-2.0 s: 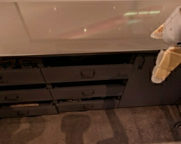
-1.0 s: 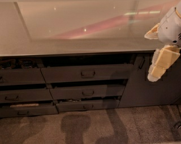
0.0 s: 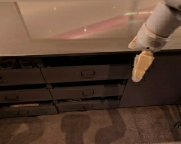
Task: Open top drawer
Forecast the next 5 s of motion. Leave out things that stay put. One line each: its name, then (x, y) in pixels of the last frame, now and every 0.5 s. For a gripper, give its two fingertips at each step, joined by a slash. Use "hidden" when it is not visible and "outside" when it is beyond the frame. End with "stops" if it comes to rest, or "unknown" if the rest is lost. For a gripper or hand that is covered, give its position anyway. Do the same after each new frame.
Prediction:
robot gripper: (128, 47)/(135, 81) (115, 50)/(121, 79) (108, 50)/(114, 79) (98, 52)/(105, 82) (89, 53)/(96, 84) (82, 54)/(91, 86) (81, 54)/(96, 90) (81, 54)/(98, 89) (83, 55)/(99, 90) (88, 59)/(103, 91) (93, 64)/(107, 93)

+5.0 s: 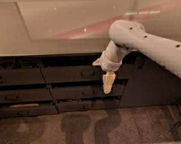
robot gripper: (93, 64)/(107, 93) (95, 68)/(108, 94) (96, 69)/(109, 95) (94, 69)/(108, 97) (97, 65)/(110, 93) (101, 62)/(113, 88) (101, 64)/(113, 88) (103, 64)/(114, 89) (103, 65)/(114, 89) (103, 66)/(114, 90) (103, 67)/(110, 86)

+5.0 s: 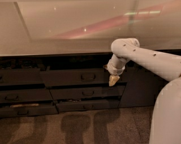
dark gray drawer: (87, 72) (87, 72) (87, 72) (87, 73) (87, 74) (88, 76) (88, 78) (88, 79) (88, 80) stops
green snack bag: (81, 58) (81, 58) (81, 58) (81, 58) (81, 60) (81, 62) (81, 64) (81, 65) (81, 66) stops
robot gripper: (103, 67)/(110, 86) (103, 67)/(108, 81) (103, 67)/(107, 79) (103, 67)/(107, 79) (104, 69)/(107, 79) (104, 72)/(108, 81) (105, 75)/(108, 82) (105, 76)/(108, 83) (106, 78)/(108, 84) (106, 78)/(108, 85) (106, 79)/(109, 86)

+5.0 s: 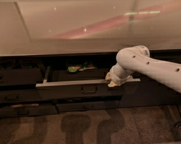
robot gripper: (106, 79)/(109, 86) (106, 80)/(109, 87) (106, 81)/(109, 88) (105, 81)/(108, 88) (105, 82)/(109, 89) (106, 83)/(109, 90) (105, 84)/(109, 91) (106, 85)/(108, 88) (108, 84)/(109, 87) (111, 79)/(112, 82) (113, 78)/(115, 81)

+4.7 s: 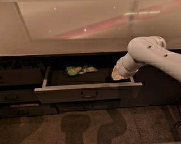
dark gray drawer: (88, 83) (88, 83) (88, 84) (89, 84) (89, 84) (89, 86) (89, 88) (89, 92) (90, 99) (90, 104) (90, 104)
green snack bag: (81, 69) (81, 69) (81, 69) (81, 70) (81, 70) (81, 72) (81, 74) (81, 77) (81, 86) (81, 93) (81, 93)
robot gripper: (112, 76)/(114, 79) (113, 79)/(115, 82) (114, 80)/(116, 83) (114, 81)/(116, 84) (114, 81)/(115, 84) (114, 85)/(115, 87) (113, 88)/(115, 91) (114, 91)/(116, 95) (115, 100)/(117, 103) (115, 104)/(117, 107) (114, 100)/(117, 103)

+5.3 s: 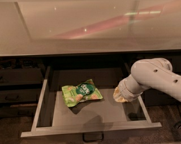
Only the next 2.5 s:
dark gray drawer: (90, 104) (90, 104) (90, 106) (91, 108) (91, 110) (91, 111)
green snack bag: (81, 93) (81, 93) (81, 95) (81, 98) (81, 100) (81, 102)
robot gripper: (114, 97)/(116, 101) (111, 108)/(114, 111) (110, 115)/(113, 118) (109, 116)/(114, 123) (106, 110)/(118, 129) (104, 105)/(123, 134)

